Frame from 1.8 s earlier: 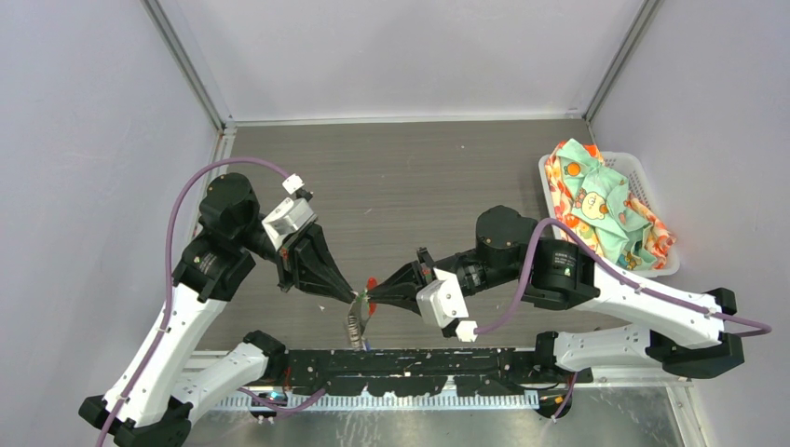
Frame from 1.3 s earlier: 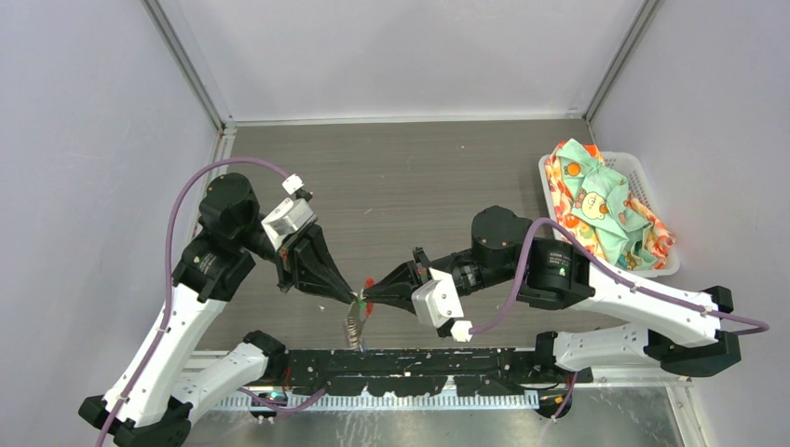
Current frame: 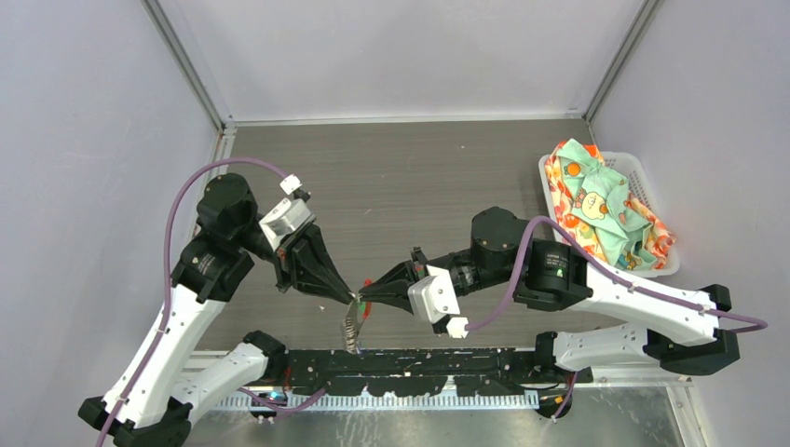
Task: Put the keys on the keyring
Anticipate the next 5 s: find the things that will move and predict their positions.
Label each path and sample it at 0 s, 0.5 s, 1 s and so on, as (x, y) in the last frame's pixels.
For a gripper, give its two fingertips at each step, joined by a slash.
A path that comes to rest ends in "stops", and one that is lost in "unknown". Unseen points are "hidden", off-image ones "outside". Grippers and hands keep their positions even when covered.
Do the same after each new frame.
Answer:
key with green tag: (359, 303) (356, 290) (364, 284) (369, 282) (368, 283) (365, 285) (361, 291) (360, 293) (360, 291) (359, 288) (356, 286)
robot's right gripper: (359, 292)/(359, 292) (352, 278)/(352, 278) (350, 274)/(350, 274) (375, 286)/(375, 286) (371, 298)/(371, 298) (367, 293)/(367, 293) (365, 294)/(365, 294) (361, 292)/(361, 292) (358, 284)/(358, 284) (350, 277)/(350, 277) (347, 275)/(346, 273)

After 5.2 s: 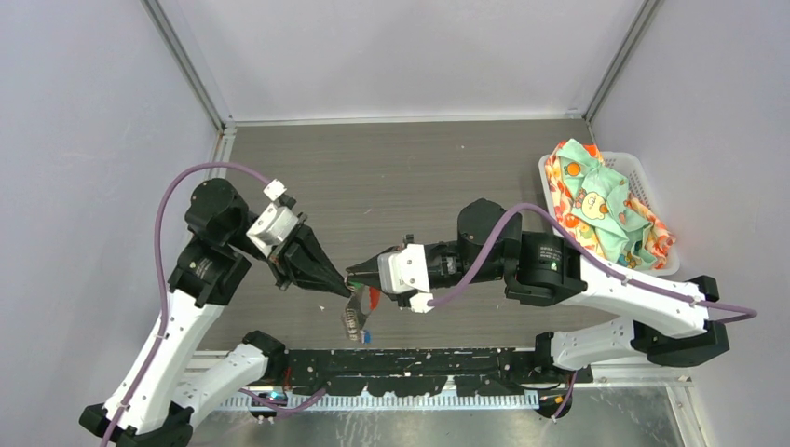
metal keyring holder with red handle and blue tag: (360, 311) (360, 301) (360, 289) (358, 283) (356, 286) (356, 278) (359, 277) (360, 277) (365, 279) (374, 295) (369, 312)
key with green tag: (354, 285) (348, 276) (344, 263) (342, 259) (340, 259) (341, 251) (342, 250) (342, 250) (349, 256) (359, 272) (357, 295)
robot's left gripper: (351, 291)/(351, 292) (350, 282)/(350, 283) (353, 260)/(353, 261) (350, 260)/(350, 261) (349, 261)/(349, 262) (350, 250)/(350, 251) (351, 251)/(351, 252) (351, 251)/(351, 253) (349, 253)/(350, 264) (328, 236)/(338, 286) (351, 267)/(348, 291)
robot's right gripper: (346, 276)/(346, 272) (337, 272)/(336, 265) (337, 251)/(337, 238) (335, 250)/(334, 234) (343, 249)/(344, 217) (362, 267)/(360, 239) (351, 264)/(350, 253) (350, 254)/(350, 254) (361, 259)/(361, 259) (370, 269)/(370, 269) (364, 290)/(364, 290)

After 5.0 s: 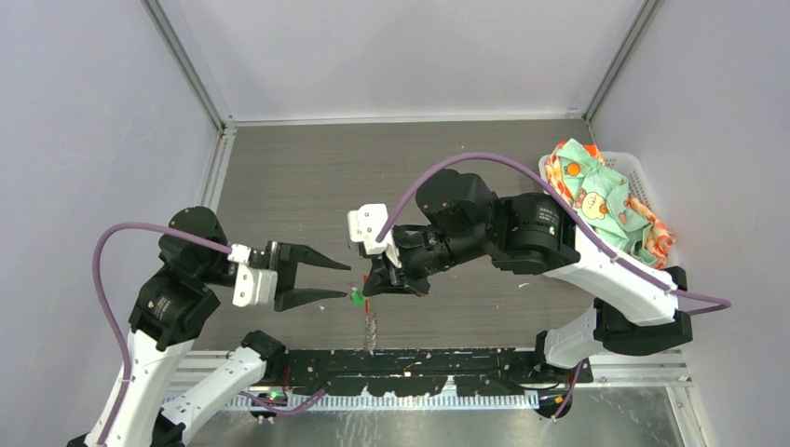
metal keyring holder with red handle and blue tag: (369, 314) (368, 305) (365, 310) (358, 309) (354, 284) (364, 285) (351, 283) (357, 285) (355, 290) stops
key with green tag: (357, 296) (352, 293) (353, 294) (347, 288) (346, 270) (354, 265) (351, 268) (351, 272) hidden hidden hidden
robot's left gripper: (351, 269)/(347, 291) (351, 272)/(346, 299) (348, 290)/(348, 291) (343, 290)/(343, 291) (345, 283)/(343, 298) (338, 250)/(341, 272) (353, 264)/(352, 274) (350, 267)/(349, 270) (348, 267)/(348, 268) (349, 269)/(349, 270) (348, 275)/(348, 275)
robot's right gripper: (364, 290)/(364, 290) (358, 287)/(358, 287) (358, 283)/(358, 283) (353, 275)/(353, 275) (348, 260)/(348, 260) (361, 254)/(361, 254) (355, 261)/(355, 261) (355, 265)/(355, 265) (347, 267)/(350, 246) (364, 272)/(364, 247) (355, 276)/(353, 263)

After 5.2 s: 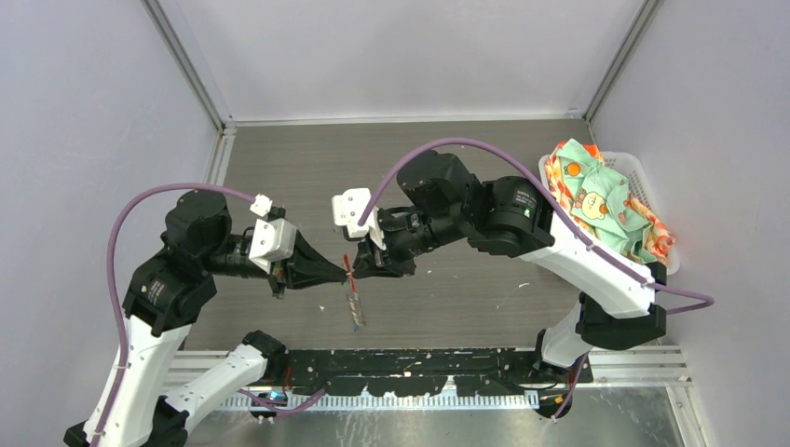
metal keyring holder with red handle and blue tag: (353, 291) (350, 293) (371, 279) (344, 289) (345, 286) (346, 282) (348, 279) (353, 284) (353, 286) (358, 265) (359, 265)
robot's left gripper: (348, 274)/(348, 275) (348, 273)/(347, 274) (342, 265)/(342, 284) (344, 262)/(344, 272) (345, 264)/(345, 265) (345, 262)/(346, 263) (346, 264)/(346, 266) (346, 264)/(346, 265) (344, 261)/(345, 272) (335, 252)/(338, 274) (341, 253)/(341, 259)
robot's right gripper: (355, 274)/(354, 268) (352, 273)/(352, 273) (362, 264)/(362, 264) (347, 264)/(347, 264) (347, 266)/(347, 264) (357, 262)/(356, 242) (347, 266)/(346, 258) (346, 265)/(346, 261) (347, 262)/(347, 262) (353, 250)/(353, 250) (341, 251)/(341, 251)

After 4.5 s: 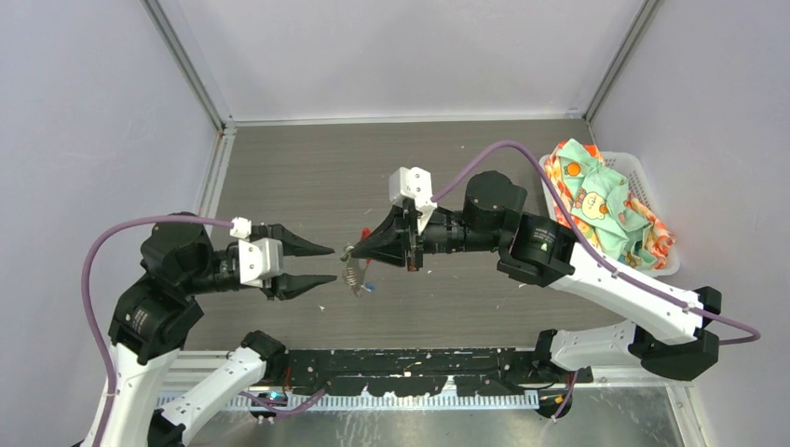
metal keyring holder with red handle and blue tag: (358, 263) (359, 266) (360, 268) (354, 267) (351, 272) (338, 270) (339, 265) (339, 260) (341, 252) (373, 241) (387, 240)
robot's left gripper: (335, 252)/(338, 274) (341, 254)/(341, 259) (343, 259)/(343, 261) (336, 250)/(336, 252) (338, 256)/(338, 261) (330, 250)/(339, 302) (341, 252)/(350, 299) (356, 241)/(365, 276) (351, 247)/(352, 251) (379, 239)/(380, 241) (402, 226)/(404, 226)
robot's right gripper: (352, 250)/(352, 250) (341, 251)/(341, 251) (343, 248)/(343, 248) (343, 248)/(343, 248) (341, 251)/(341, 251) (345, 242)/(345, 242) (350, 231)/(350, 231) (337, 226)/(337, 226) (336, 235)/(340, 221) (400, 224)/(423, 195) (424, 241)/(450, 222)

